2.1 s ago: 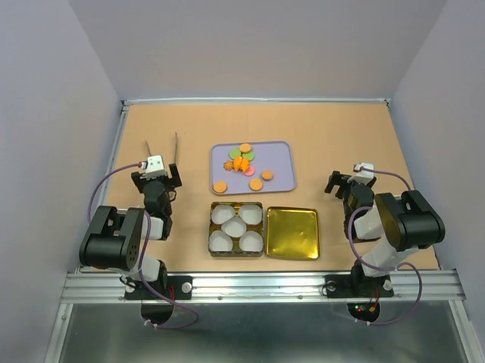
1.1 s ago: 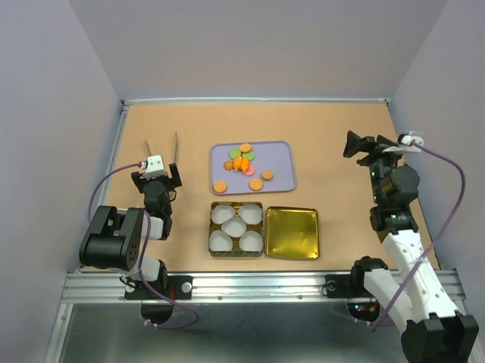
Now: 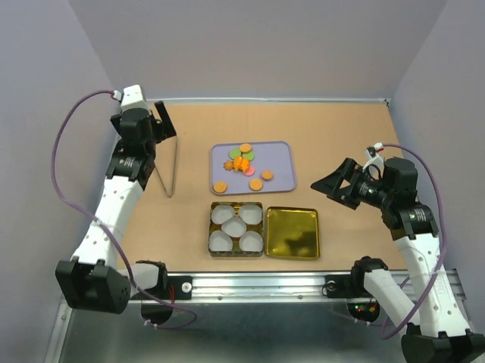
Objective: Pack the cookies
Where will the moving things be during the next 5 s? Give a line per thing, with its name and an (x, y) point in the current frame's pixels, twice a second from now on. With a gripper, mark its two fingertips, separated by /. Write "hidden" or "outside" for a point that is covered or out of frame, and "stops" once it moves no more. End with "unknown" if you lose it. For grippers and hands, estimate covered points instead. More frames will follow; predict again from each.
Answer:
metal tongs: (165, 165) (165, 165) (165, 165) (165, 165) (165, 165) (162, 163) (168, 154) (200, 157) (219, 175) (216, 177) (221, 179)
robot's left gripper: (139, 129)/(166, 121) (156, 177)/(181, 173) (152, 183)/(176, 177) (158, 188)/(180, 182) (157, 179)/(176, 174) (161, 177)/(171, 175) (164, 153)/(170, 151) (201, 164)/(207, 164) (214, 190)/(220, 190) (210, 185)/(216, 187) (217, 188)/(223, 189)
robot's right gripper: (312, 184)/(327, 193) (313, 183)/(328, 192) (310, 179)/(326, 190) (310, 177)/(327, 188) (310, 177)/(328, 188) (310, 178)/(328, 188) (308, 174)/(325, 185) (302, 160)/(317, 171) (294, 165)/(309, 176) (294, 163)/(310, 180) (291, 158)/(306, 176)

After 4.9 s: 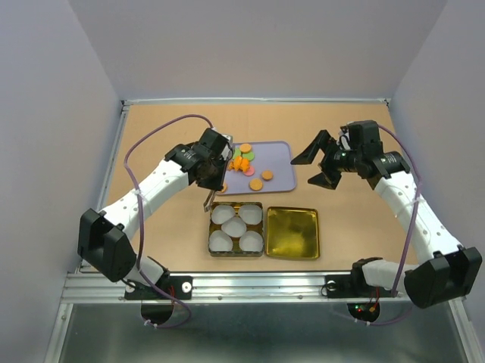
metal tongs: (219, 179) (227, 176) (232, 171) (229, 165) (229, 165) (233, 169) (233, 171) (232, 160) (228, 165) (238, 198) (241, 221)
orange fish-shaped cookie: (237, 163) (237, 163) hidden hidden hidden hidden hidden hidden hidden (258, 197) (254, 211)
robot's left gripper: (215, 187)/(221, 189) (223, 185)/(231, 186) (227, 180)/(235, 182) (220, 175)/(229, 176) (219, 174)/(232, 176) (223, 173)/(235, 175) (225, 175)/(234, 177) (225, 166)/(233, 168) (219, 169)/(228, 171) (229, 199)/(238, 201) (236, 226)/(246, 228)
robot's right gripper: (292, 161)/(307, 179) (294, 160)/(310, 175) (298, 163)/(319, 172) (298, 165)/(319, 173) (298, 165)/(320, 173) (298, 165)/(320, 173) (298, 165)/(320, 173) (298, 165)/(320, 173) (294, 168)/(316, 175) (292, 172)/(314, 177) (294, 182)/(317, 186)

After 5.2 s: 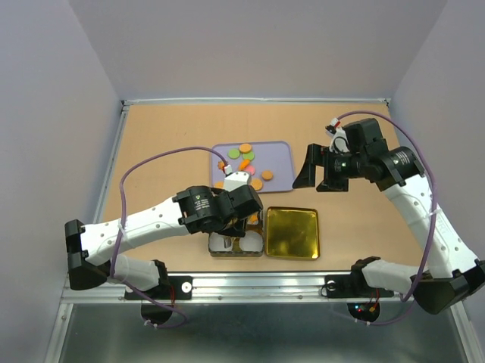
metal tongs: (241, 227) (242, 227) (243, 227) (241, 206) (237, 177) (240, 165) (240, 167) (238, 164) (230, 168) (213, 188) (203, 207)
orange fish-shaped cookie: (243, 165) (243, 165) (243, 165) (243, 165) (243, 165) hidden hidden hidden hidden (221, 175) (213, 194)
robot's left gripper: (232, 228)/(242, 229) (233, 227)/(245, 228) (232, 226)/(246, 226) (230, 208)/(246, 207) (219, 181)/(233, 181) (232, 169)/(245, 172) (233, 172)/(243, 174) (233, 171)/(240, 173) (225, 169)/(233, 170) (206, 201)/(214, 200) (197, 218)/(205, 217)
robot's right gripper: (294, 185)/(316, 189) (293, 190)/(316, 193) (293, 193)/(316, 195) (291, 193)/(315, 195) (294, 190)/(318, 191) (298, 187)/(324, 188) (298, 187)/(325, 187) (298, 187)/(324, 188) (298, 190)/(323, 190) (299, 200)/(322, 200) (301, 214)/(322, 213)

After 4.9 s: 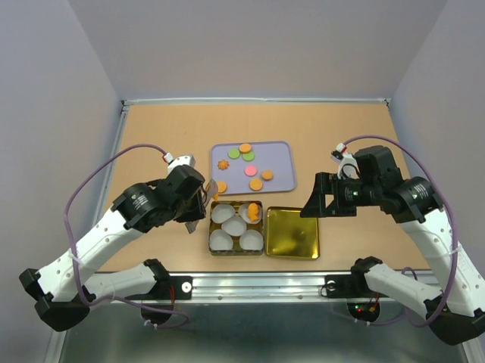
metal tongs: (202, 206) (207, 210) (213, 215) (217, 217) (219, 213) (221, 201) (219, 181) (223, 175) (226, 177) (226, 179) (225, 175)
orange fish-shaped cookie: (214, 194) hidden hidden hidden (225, 204) stops
robot's left gripper: (197, 212)/(205, 211) (207, 226)/(216, 226) (206, 224)/(214, 223) (205, 224)/(216, 223) (212, 214)/(223, 212) (215, 206)/(227, 204) (207, 186)/(220, 184) (212, 182)/(225, 182) (216, 184)/(228, 186) stops
robot's right gripper: (301, 214)/(322, 213) (301, 216)/(323, 214) (301, 217)/(323, 215) (301, 217)/(323, 214) (301, 217)/(324, 214) (302, 216)/(324, 213) (301, 213)/(325, 210) (302, 208)/(327, 205) (303, 207)/(329, 204) stops

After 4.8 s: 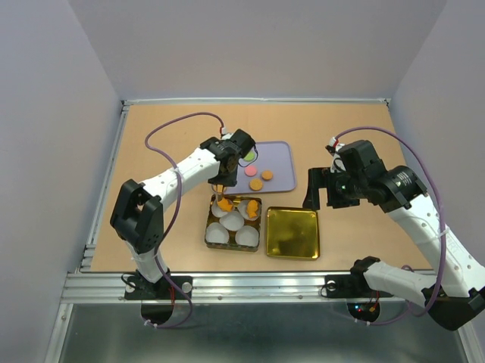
metal tongs: (224, 179) (226, 166) (226, 178) (224, 207) (217, 225) (214, 231) (214, 234) (214, 236) (215, 237) (217, 234) (221, 232)
orange swirl cookie: hidden hidden hidden (236, 197) (232, 208) (230, 213) (231, 216) (232, 219) stops
robot's left gripper: (217, 183)/(226, 185) (219, 167)/(229, 168) (210, 180)/(220, 181) (214, 214)/(225, 215) (210, 231)/(220, 233) (204, 238)/(214, 239) (208, 235)/(217, 237) (208, 239)/(217, 242) (203, 242)/(213, 244) (207, 240)/(217, 242) (206, 240)/(219, 242)
robot's right gripper: (304, 205)/(330, 202) (304, 203)/(330, 201) (299, 203)/(324, 201) (303, 209)/(326, 206) (310, 220)/(332, 216) (310, 223)/(334, 220) (311, 222)/(334, 219) (311, 225)/(334, 222) stops

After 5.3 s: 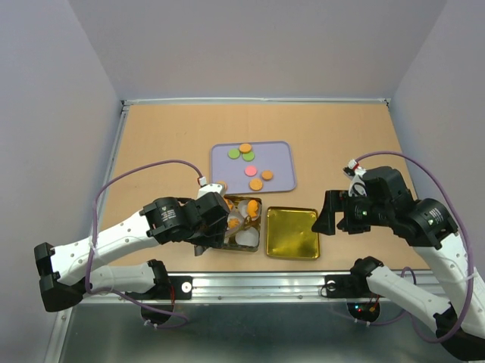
metal tongs: (224, 231) (224, 220) (231, 200) (233, 179) (230, 171) (229, 167) (230, 165) (227, 168) (227, 190) (229, 228) (226, 237)
round green cookie: (234, 154) (234, 154) hidden hidden hidden hidden hidden hidden hidden (246, 211) (246, 222)
robot's left gripper: (204, 238)/(222, 242) (211, 228)/(223, 230) (217, 204)/(232, 206) (211, 180)/(226, 183) (216, 176)/(229, 181) (216, 172)/(228, 176) (221, 170)/(230, 173) (216, 165)/(225, 168) (221, 208)/(231, 212) (217, 233)/(227, 237) (209, 250)/(218, 254)
robot's right gripper: (312, 227)/(336, 225) (312, 227)/(336, 225) (311, 227)/(335, 224) (310, 223)/(335, 221) (303, 214)/(329, 213) (303, 212)/(329, 210) (303, 209)/(330, 207) (303, 210)/(329, 207) (302, 215)/(326, 212) (307, 227)/(330, 224) (309, 230)/(332, 227)

